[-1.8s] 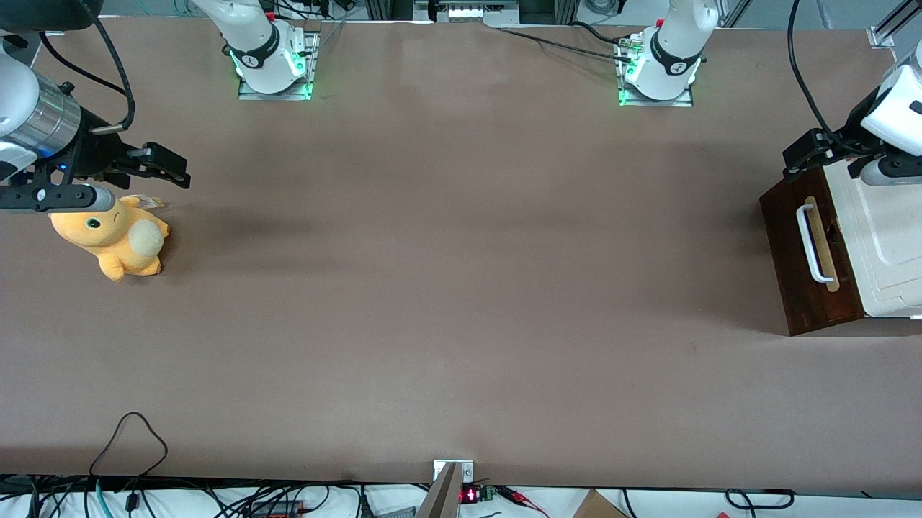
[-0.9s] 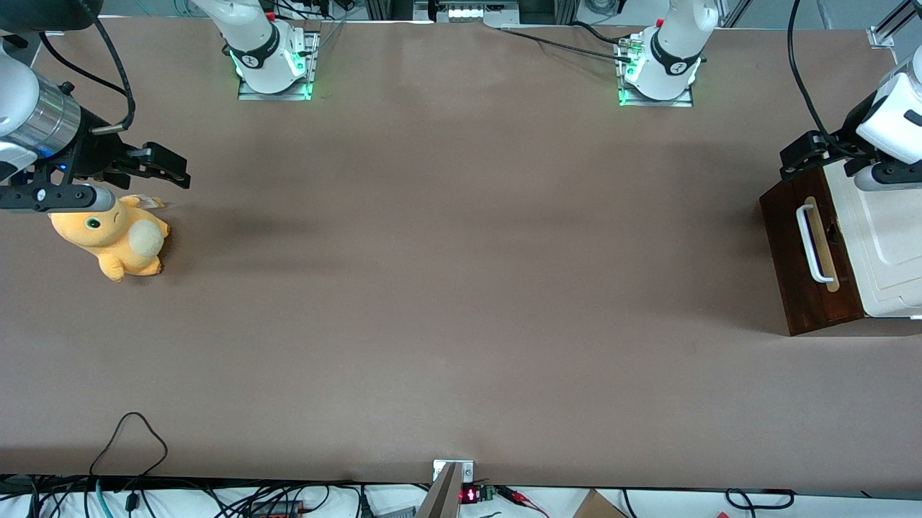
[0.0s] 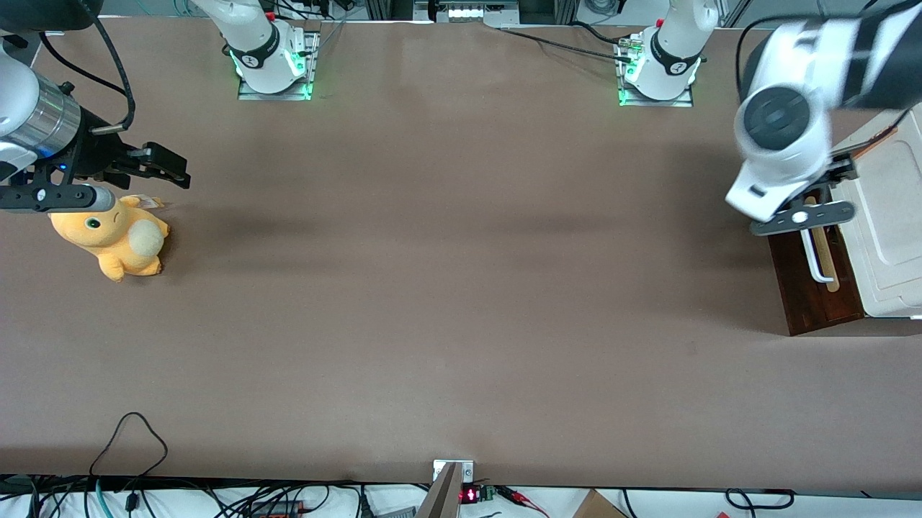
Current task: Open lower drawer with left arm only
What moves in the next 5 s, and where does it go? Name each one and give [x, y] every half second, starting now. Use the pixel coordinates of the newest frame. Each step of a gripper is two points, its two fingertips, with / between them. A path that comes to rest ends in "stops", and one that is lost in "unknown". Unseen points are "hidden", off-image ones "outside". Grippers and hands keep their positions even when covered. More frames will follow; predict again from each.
gripper: [769, 197]/[830, 184] [757, 203]/[801, 188] [764, 224]/[800, 216] [790, 234]/[824, 227] [797, 234]/[823, 229] [801, 237]/[824, 232] [804, 238]/[822, 235] [809, 240]/[825, 236] stops

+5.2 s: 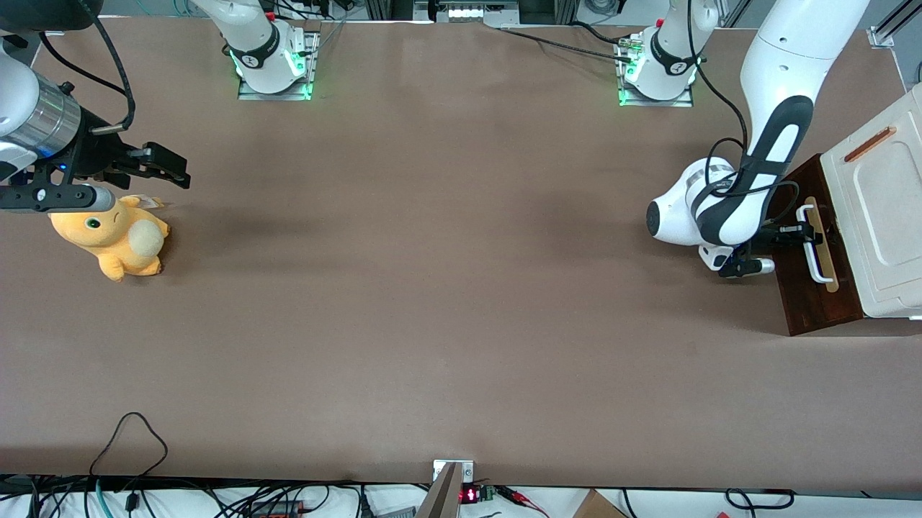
dark wooden drawer with white handle: [862, 245] [854, 245] [836, 245] [826, 245] [822, 246] stops
gripper: [814, 241]/[822, 239] [807, 242]/[814, 241] [785, 245]/[792, 243] [778, 245]/[785, 244] [773, 246]/[780, 244] [770, 246]/[777, 245] [768, 246]/[775, 245] [753, 251]/[766, 249] [713, 253]/[748, 247] [692, 239]/[742, 228] [716, 210]/[772, 200]

